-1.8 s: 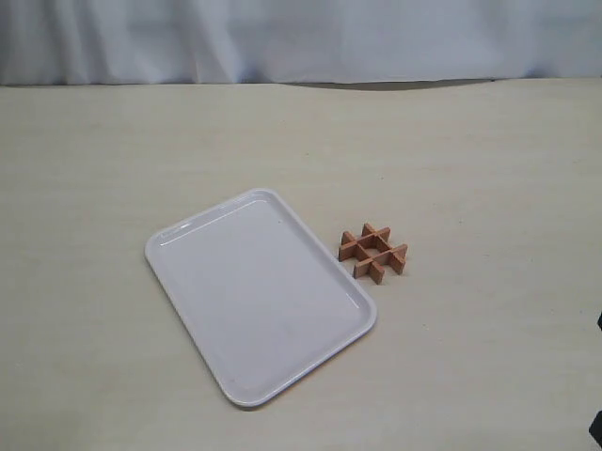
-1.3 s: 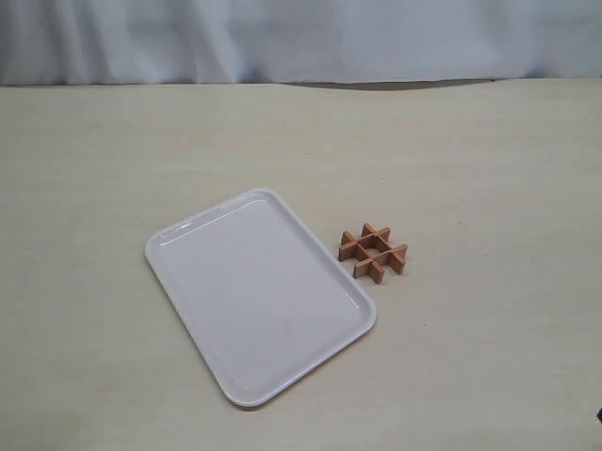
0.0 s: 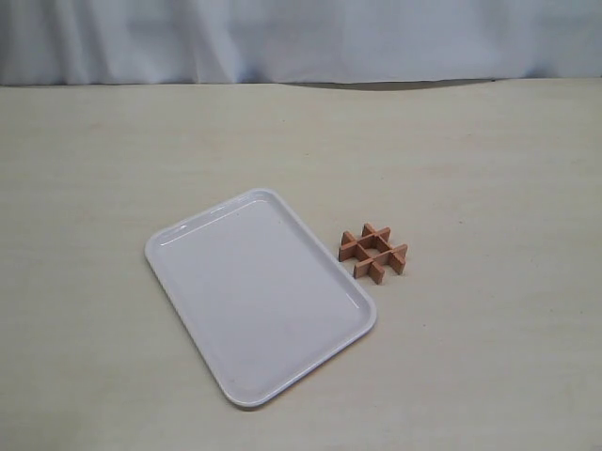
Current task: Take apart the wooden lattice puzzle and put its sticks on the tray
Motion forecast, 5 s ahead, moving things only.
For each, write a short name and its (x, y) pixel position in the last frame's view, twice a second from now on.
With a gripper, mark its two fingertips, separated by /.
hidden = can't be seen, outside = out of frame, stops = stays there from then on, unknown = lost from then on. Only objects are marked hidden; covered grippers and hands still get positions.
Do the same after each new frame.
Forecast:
notched wooden stick: (380, 261) (380, 261) (380, 261) (380, 261) (379, 261) (377, 262) (372, 259) (380, 241) (358, 214) (251, 217) (211, 207)
robot's right gripper: outside outside (528, 169)/(532, 167) (462, 230)/(466, 215) (427, 251)/(421, 232) (410, 252)/(403, 233) (401, 256)/(394, 240) (403, 244)/(401, 239) (415, 228)/(414, 222) (284, 226)/(283, 219) (228, 215)/(230, 208)

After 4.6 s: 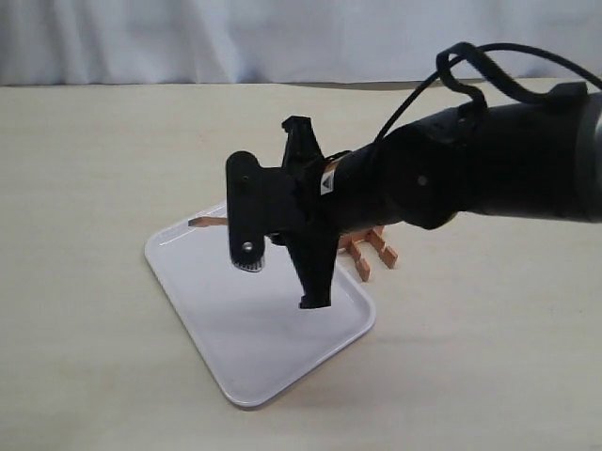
notched wooden stick: (222, 222) (209, 203) (201, 216) hidden hidden (197, 244) stops
robot's right gripper: (264, 231)/(263, 224) (248, 230)/(249, 224) (243, 216)/(243, 210) (224, 228)/(224, 223) (236, 251)/(235, 210) (250, 261)/(270, 220) (358, 242)/(366, 202) (414, 217)/(413, 180) (399, 218)/(396, 192) (401, 238)/(395, 213) (389, 232)/(383, 207)

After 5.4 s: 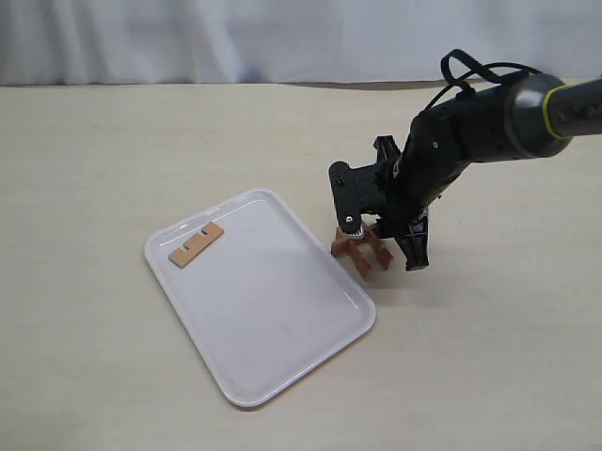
notched wooden stick: (357, 239) (348, 229) hidden hidden hidden (229, 271) stops
notched wooden stick: (373, 244) (366, 239) hidden hidden hidden (357, 237) stops
notched wooden stick: (354, 254) (342, 242) hidden hidden hidden (339, 236) stops
robot's right gripper: (381, 237)/(375, 212) (378, 225)/(376, 220) (380, 155)/(379, 149) (276, 213)/(277, 207) (232, 257)/(227, 236) (247, 250)/(249, 200) (327, 197)/(364, 176) (326, 232)/(364, 217) (316, 217)/(354, 206) (316, 226)/(354, 216) (339, 221)/(342, 219)

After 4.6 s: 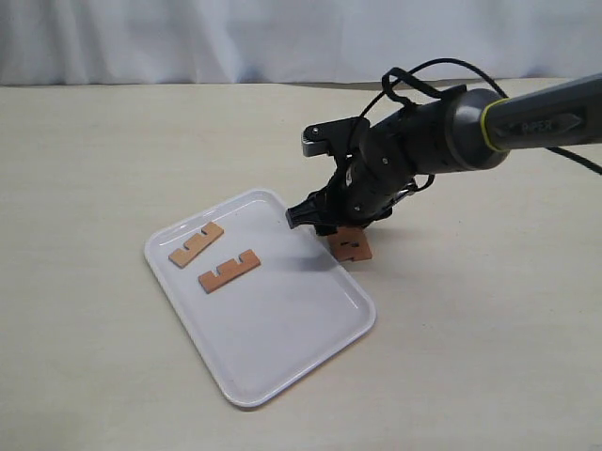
notched wooden stick: (357, 237) (358, 236) (359, 236) (360, 236) (356, 231) (312, 220) (283, 237) (272, 244) stops
notched wooden stick: (339, 236) (337, 235) (335, 234) (335, 234) (335, 233) (335, 234) (335, 234) (335, 234) (338, 233) (345, 230) (354, 225)
robot's right gripper: (317, 228)/(354, 218) (340, 210)/(343, 208) (333, 216)/(357, 208) (344, 231)/(377, 221) (353, 226)/(373, 219) (257, 222)/(277, 210) (240, 227)/(279, 202) (313, 218)/(354, 202) (312, 230)/(353, 217) (331, 215)/(334, 214) (336, 189)/(351, 183)

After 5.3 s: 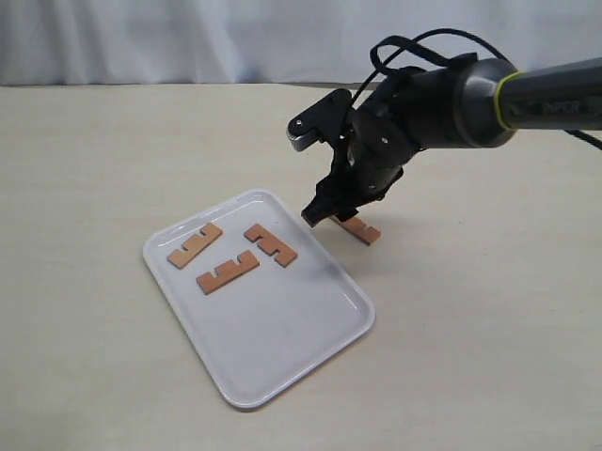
notched wooden stick: (354, 225) (354, 225) (354, 225) (354, 225) (353, 225) (344, 210) (315, 222) (273, 259) (269, 269) (275, 272) (276, 272)
robot's right gripper: (332, 210)/(364, 185) (325, 223)/(354, 201) (324, 229)/(352, 207) (322, 227)/(349, 207) (321, 225)/(348, 206) (330, 216)/(346, 205) (244, 225)/(261, 209) (219, 272)/(236, 254) (231, 259)/(270, 222) (378, 188)/(382, 187) outside

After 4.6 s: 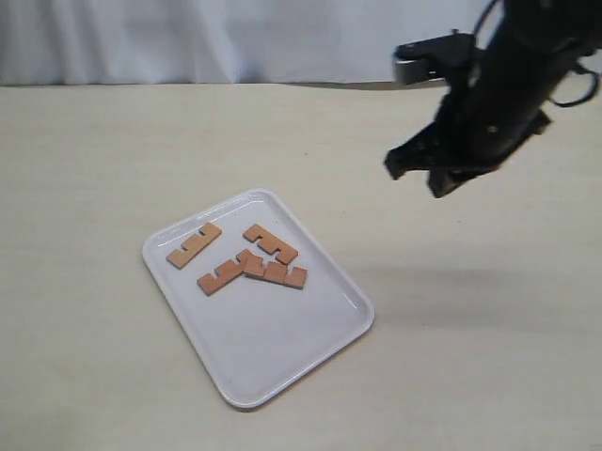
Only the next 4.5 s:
robot's right gripper: (429, 189)/(433, 188) outside outside outside outside outside outside stops

